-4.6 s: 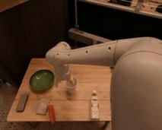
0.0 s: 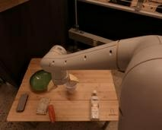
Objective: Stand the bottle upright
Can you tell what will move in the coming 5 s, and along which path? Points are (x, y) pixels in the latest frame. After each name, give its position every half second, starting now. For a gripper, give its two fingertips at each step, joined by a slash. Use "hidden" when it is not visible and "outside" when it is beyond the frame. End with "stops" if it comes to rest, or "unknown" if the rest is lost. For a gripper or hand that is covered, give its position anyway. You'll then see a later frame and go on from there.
robot's right gripper: (52, 92)/(76, 83) (56, 88)/(80, 82) (63, 86)/(86, 84) (72, 85)/(94, 85) (78, 85)/(100, 86) (80, 85)/(101, 85) (82, 87)/(104, 87) (82, 88)/(103, 88) (83, 89)/(103, 90) (84, 91)/(104, 92) (85, 91)/(104, 93)

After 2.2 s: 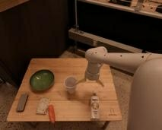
robot's right gripper: (79, 85)/(100, 86) (82, 86)/(103, 86) (82, 87)/(103, 88) (82, 88)/(103, 89) (83, 90)/(104, 91) (84, 91)/(104, 93) (85, 91)/(104, 93) (85, 92)/(104, 94) (84, 91)/(104, 93) (84, 91)/(103, 93) (87, 93)/(100, 94)

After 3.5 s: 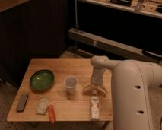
clear plastic bottle with white label: (95, 106) hidden hidden hidden hidden hidden hidden hidden hidden hidden (97, 98)
robot's right gripper: (85, 92)/(104, 94) (84, 91)/(104, 93) (84, 91)/(103, 93) (87, 93)/(100, 94) (90, 94)/(97, 94) (93, 91)/(94, 91) (93, 89)/(94, 89) (93, 86)/(94, 86) stops

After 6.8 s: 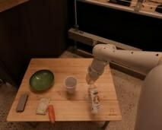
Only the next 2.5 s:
clear plastic bottle with white label: (95, 98) (91, 95) (89, 90) (89, 88) (89, 87) (90, 85)
robot's right gripper: (88, 83)/(89, 83) (86, 81)/(87, 81) (83, 76)/(84, 76) (85, 73)/(86, 73) stops

